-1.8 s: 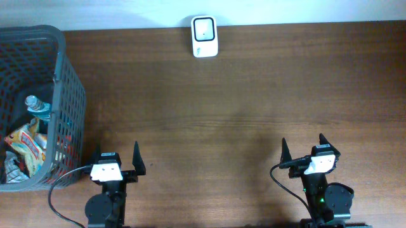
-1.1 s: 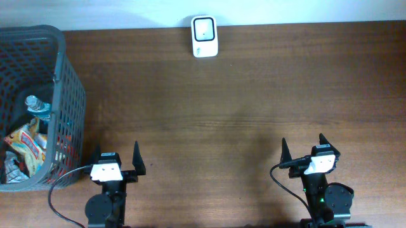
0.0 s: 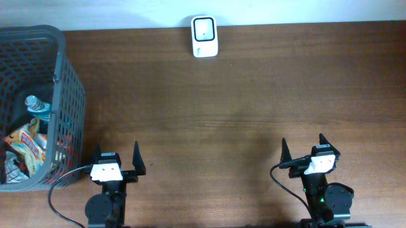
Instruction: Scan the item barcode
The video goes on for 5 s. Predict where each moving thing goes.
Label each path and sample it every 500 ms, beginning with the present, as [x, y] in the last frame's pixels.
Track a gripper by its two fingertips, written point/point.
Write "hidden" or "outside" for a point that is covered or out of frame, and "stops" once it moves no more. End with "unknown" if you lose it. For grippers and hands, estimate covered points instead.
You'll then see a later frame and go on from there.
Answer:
robot's left gripper: [99, 147]/[134, 143] [99, 147]/[134, 143] [99, 147]/[134, 143] [99, 147]/[134, 143] [99, 147]/[134, 143] [99, 147]/[134, 143] [82, 109]/[132, 123] outside/[33, 10] outside/[6, 76] [27, 121]/[44, 92] [41, 121]/[52, 102]

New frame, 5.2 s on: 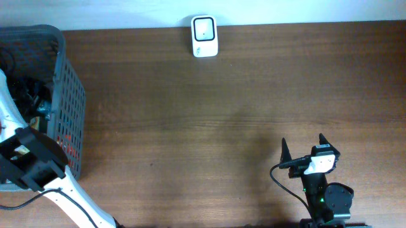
blue mouthwash bottle: [43, 109] [58, 87] [96, 35] [172, 38] [225, 76] [250, 92] stops
yellow snack bag: [27, 146] [27, 146] [27, 146] [27, 146] [27, 146] [27, 146] [27, 146] [27, 146] [27, 146] [25, 141] [30, 106]
small orange pack: hidden hidden hidden [42, 141] [42, 141] [42, 141] [42, 141] [42, 141] [42, 141] [37, 134] [33, 91]
robot's left gripper: [46, 117]/[53, 105] [24, 92]/[30, 82] [6, 42]/[14, 29] [192, 47]/[203, 44] [232, 77]/[242, 76] [242, 84]/[260, 84] [246, 67]/[268, 67] [53, 37]/[84, 16] [1, 135]/[23, 105] [39, 147]/[42, 143] outside

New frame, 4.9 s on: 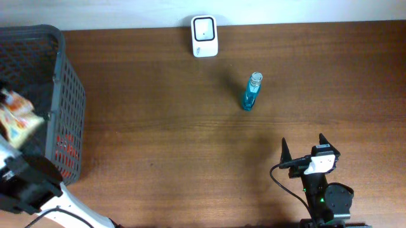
yellow snack bag: [17, 120] [81, 51] [190, 90] [200, 95] stops
small orange pack: [19, 104] [89, 39] [200, 84] [220, 101] stops
red snack bag: [62, 156] [62, 156] [62, 156] [62, 156] [62, 156] [62, 156] [62, 156] [62, 157] [61, 158] [49, 145] [15, 83]
robot's left gripper: [8, 108]/[8, 108] [74, 33]/[74, 33] [195, 77]/[195, 77] [185, 65]/[207, 61] outside/[23, 24] [12, 150]/[32, 124] [55, 170]/[76, 147] [55, 148]/[55, 148] [43, 152]/[63, 125] [67, 151]/[67, 150] outside

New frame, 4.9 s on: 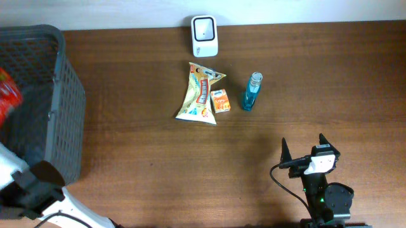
red snack bag: [4, 95] [60, 35] [161, 79] [174, 92] [176, 94] stops
robot's left gripper: [7, 89]/[7, 89] [59, 23]/[59, 23] [171, 66]/[171, 66] [176, 75]/[205, 76] [5, 51]/[42, 29] [8, 151]/[37, 128] [14, 175]/[38, 157] [15, 178]/[24, 169] [16, 143]/[17, 143] [131, 36]/[131, 36] [181, 82]/[186, 82]

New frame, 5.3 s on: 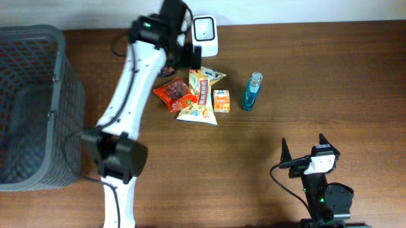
blue mouthwash bottle: [252, 92] [252, 92] [252, 92] [252, 92] [252, 92] [252, 92] [252, 92] [252, 92] [254, 96] [257, 124] [254, 184]
robot's left gripper: [165, 65]/[196, 65] [114, 52]/[151, 47] [96, 60]/[132, 50] stops
robot's right gripper: [284, 138]/[317, 134] [284, 138]/[317, 134] [284, 137]/[318, 132] [272, 142]/[310, 117] [236, 94]/[250, 87] [245, 59]/[272, 67] [246, 66]/[271, 73] [246, 70]/[265, 75] [255, 78]/[266, 81] [283, 88]/[292, 91] [271, 111]/[291, 117]

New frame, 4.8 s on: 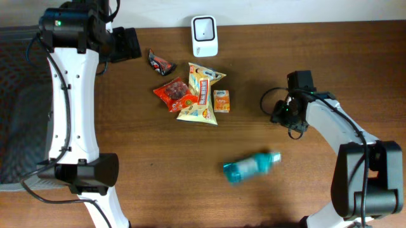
blue mouthwash bottle: [251, 167] [259, 210] [259, 210] [259, 211] [266, 200] [291, 159] [298, 156] [280, 144] [263, 133] [262, 132] [259, 123]
robot's right gripper: [276, 118]/[291, 124] [265, 115]/[288, 119] [253, 156]/[281, 163] [237, 195]/[255, 216] [234, 194]/[250, 221] [256, 130]/[279, 146] [271, 163]/[301, 173] [287, 146]/[308, 161] [261, 108]/[276, 119] [254, 120]/[277, 124] [252, 128]/[271, 131]

